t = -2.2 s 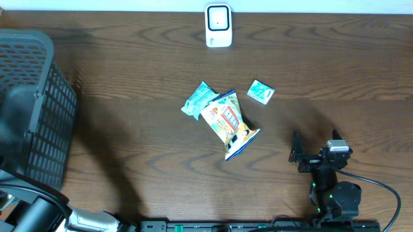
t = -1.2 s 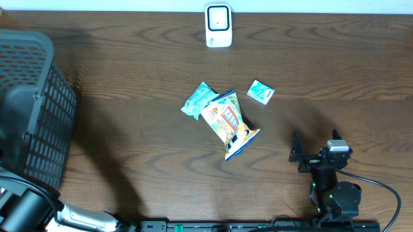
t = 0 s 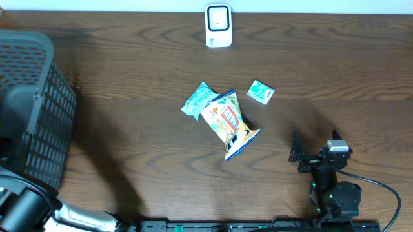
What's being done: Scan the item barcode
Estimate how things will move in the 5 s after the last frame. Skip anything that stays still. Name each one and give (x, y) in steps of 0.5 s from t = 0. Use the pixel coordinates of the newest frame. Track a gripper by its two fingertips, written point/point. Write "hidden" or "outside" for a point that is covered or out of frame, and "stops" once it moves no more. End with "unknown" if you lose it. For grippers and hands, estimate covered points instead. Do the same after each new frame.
robot's left gripper: outside/(5, 150) outside/(5, 144) outside/(5, 139) outside outside outside outside/(4, 140) outside/(4, 144) outside (31, 44)/(41, 28) (163, 55)/(181, 50)

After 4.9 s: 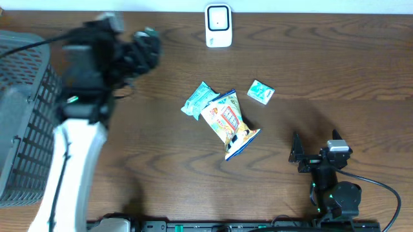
dark green square box: (150, 36) hidden hidden (227, 82) stops
robot's left gripper: (144, 49)/(162, 43) (215, 69)/(232, 69) (213, 70)/(234, 70) (37, 50)/(62, 30) outside outside outside outside outside/(0, 150) outside outside

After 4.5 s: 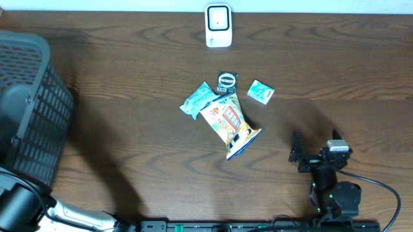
orange tissue pack: hidden hidden (105, 20) (223, 70) (244, 91) stops
robot's left gripper: outside outside (113, 22)/(115, 21) (228, 77)/(239, 77) (192, 63)/(214, 63) (110, 98)/(141, 85) (108, 103)/(140, 90) (108, 103)/(140, 90) (107, 102)/(139, 88) (82, 109)/(116, 95) (80, 122)/(115, 108)
robot's right gripper: (296, 132)/(331, 130) (296, 132)/(331, 130) (296, 132)/(331, 130) (296, 132)/(331, 130) (296, 132)/(331, 130) (296, 132)/(331, 130) (296, 132)/(331, 130) (296, 132)/(331, 130) (296, 132)/(331, 130) (296, 132)/(331, 130) (284, 134)/(314, 125)

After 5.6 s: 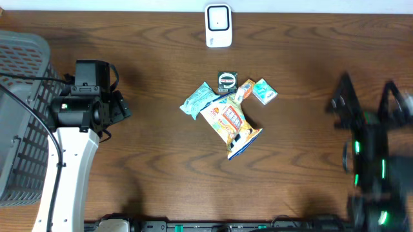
orange tissue pack: (244, 91) (244, 91) (247, 92) (262, 96) (274, 99) hidden hidden hidden hidden hidden (237, 102)
teal tissue pack: (265, 92) (265, 92) (266, 91) (276, 90) (283, 89) hidden hidden hidden hidden hidden (285, 88)
robot's right gripper: (344, 76)/(384, 82) (262, 59)/(287, 64) (238, 71)/(254, 80) (267, 100)/(283, 107) (270, 87)/(288, 92) (254, 100)/(272, 101) (258, 99)/(275, 97) (264, 104)/(279, 102) (261, 101)/(277, 98) (266, 102)/(272, 101) (241, 98)/(241, 98)

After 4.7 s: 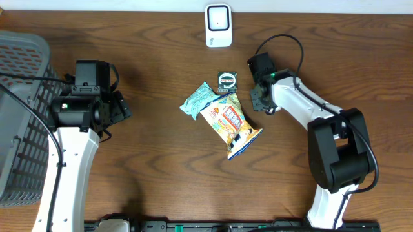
orange tissue pack: hidden (237, 102) (259, 109) (266, 111) (268, 111) (268, 111) (268, 111) (268, 111) (268, 111) (259, 110) (256, 88)
robot's right gripper: (267, 102)/(267, 102) (236, 102)/(236, 102) (265, 107)/(270, 111) (283, 96)/(299, 103) (263, 96)/(289, 101) (260, 101)/(285, 105) (262, 106)/(285, 107) (264, 105)/(281, 106) (266, 112)/(270, 113) (260, 111)/(260, 111) (256, 89)/(256, 89)

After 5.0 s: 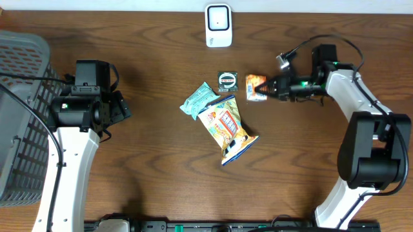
orange tissue pack: (256, 88) (252, 66) (236, 74) hidden hidden hidden hidden hidden hidden hidden (406, 94)
robot's right gripper: (256, 89)/(256, 89) (252, 68)/(252, 68) (233, 65)/(233, 65) (251, 60)/(251, 60) (236, 6)/(236, 6) outside (221, 13)/(221, 13) (232, 11)/(232, 10) (314, 16)/(314, 16) (405, 46)/(405, 46) (394, 82)/outside

